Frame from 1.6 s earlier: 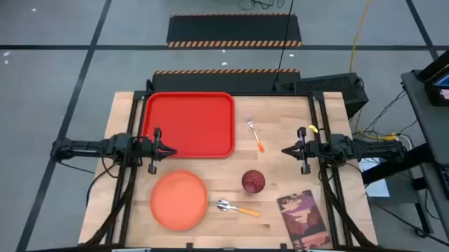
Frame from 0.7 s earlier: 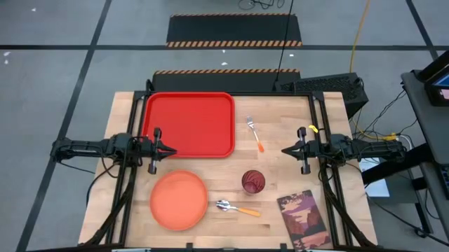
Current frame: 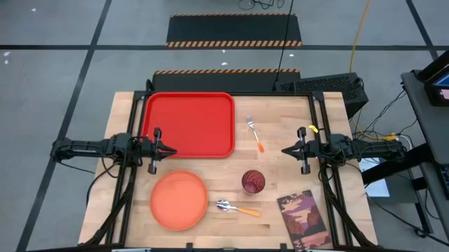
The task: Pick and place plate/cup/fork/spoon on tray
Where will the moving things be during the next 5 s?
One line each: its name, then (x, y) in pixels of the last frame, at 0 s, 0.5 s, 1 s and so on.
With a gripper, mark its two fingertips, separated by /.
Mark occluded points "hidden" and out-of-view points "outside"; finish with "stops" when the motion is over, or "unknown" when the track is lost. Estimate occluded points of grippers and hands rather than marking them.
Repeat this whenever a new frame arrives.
robot's left gripper: (177, 152)/(177, 153) (177, 152)/(177, 154) (177, 152)/(177, 153) (177, 152)/(177, 153) (177, 152)/(177, 154) (177, 152)/(177, 154) (177, 151)/(176, 153) (174, 148)/(174, 150) (162, 138)/(162, 140) (163, 130)/(163, 132) (177, 129)/(177, 132)

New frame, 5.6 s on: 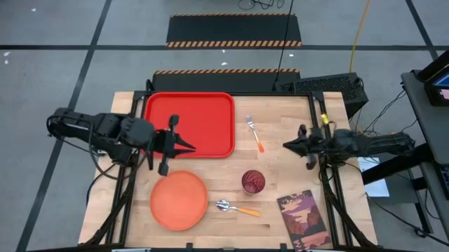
dark red cup: (253, 182) (253, 182) (253, 182) (253, 182) (253, 182) (253, 182) (252, 180) (249, 176) (239, 166) (206, 132) (171, 104)
robot's left gripper: (196, 148)/(196, 151) (201, 149)/(201, 151) (217, 159)/(217, 161) (239, 180)/(236, 187) (251, 187)/(246, 196) (251, 186)/(246, 195) (247, 186)/(244, 190) (244, 187)/(244, 187) (234, 177)/(234, 177) (206, 144)/(206, 144) (178, 108)/(178, 108)
robot's right gripper: (283, 145)/(283, 145) (279, 136)/(279, 136) (273, 148)/(273, 148) (273, 156)/(273, 156) (271, 163)/(271, 163) (270, 164)/(270, 164) (270, 164)/(270, 164) (270, 164)/(270, 164) (270, 164)/(270, 164) (267, 166)/(267, 166) (263, 168)/(263, 168)

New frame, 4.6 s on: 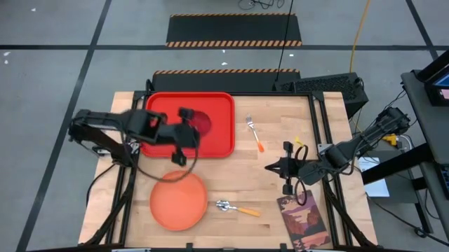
dark red cup: (199, 125) (164, 99) (159, 96) (155, 94) stops
robot's left gripper: (199, 135)/(199, 136) (174, 102)/(175, 103) (166, 90)/(166, 90) (162, 93)/(162, 93) (161, 92)/(162, 92) (160, 92)/(162, 93) (157, 91)/(162, 94) (153, 96)/(159, 100) (165, 123)/(170, 129) (178, 153)/(179, 161) (171, 169)/(172, 177)
robot's right gripper: (265, 167)/(265, 167) (264, 168)/(264, 168) (264, 168)/(264, 168) (264, 168)/(264, 168) (264, 168)/(264, 168) (264, 168)/(264, 168) (264, 168)/(264, 168) (264, 168)/(264, 168) (252, 166)/(252, 166) (221, 177)/(221, 177) (207, 203)/(205, 201)

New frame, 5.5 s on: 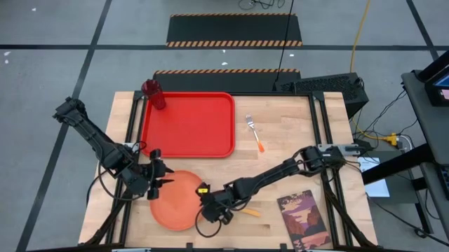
orange plate: (179, 200) (181, 194) (183, 189) (184, 171) (182, 136) (181, 119) (181, 121) (182, 122) stops
robot's left gripper: (174, 173)/(174, 181) (174, 172)/(174, 180) (176, 171)/(176, 179) (178, 159)/(179, 168) (175, 150)/(177, 159) (172, 137)/(175, 145) (173, 130)/(177, 137) (173, 128)/(177, 136) (174, 129)/(178, 137) stops
robot's right gripper: (205, 211)/(200, 205) (204, 205)/(203, 204) (203, 206)/(203, 206) (201, 193)/(201, 193) (193, 158)/(193, 158) (189, 141)/(189, 141) (189, 140)/(189, 140) (188, 142)/(188, 142) (189, 145)/(189, 143) (192, 146)/(192, 141) (225, 151)/(225, 146)

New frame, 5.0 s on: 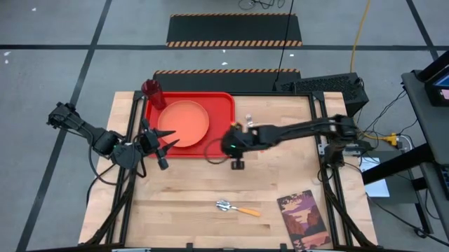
fork with orange handle: (255, 134) (255, 134) (255, 134) (255, 133) (255, 133) (251, 132) (237, 130) (223, 126) (218, 124) stops
robot's left gripper: (176, 132)/(180, 140) (181, 134)/(184, 142) (189, 134)/(192, 142) (192, 137)/(195, 145) (192, 138)/(195, 146) (192, 138)/(195, 146) (192, 138)/(195, 146) (193, 138)/(195, 146) (195, 137)/(197, 145) stops
robot's right gripper: (225, 151)/(225, 146) (251, 133)/(254, 129) (248, 129)/(255, 124) (247, 131)/(254, 125) (249, 130)/(253, 128) (249, 130)/(250, 130) (232, 124)/(233, 124) (215, 123)/(215, 123) (219, 118)/(219, 118) (209, 117)/(209, 117) (216, 118)/(216, 118)

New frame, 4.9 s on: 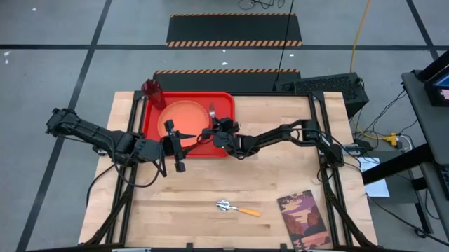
robot's right gripper: (214, 117)/(214, 117) (216, 120)/(216, 120) (215, 118)/(216, 118) (216, 119)/(217, 118) (216, 119)/(218, 119) (209, 122)/(212, 122) (213, 138)/(214, 137) stops

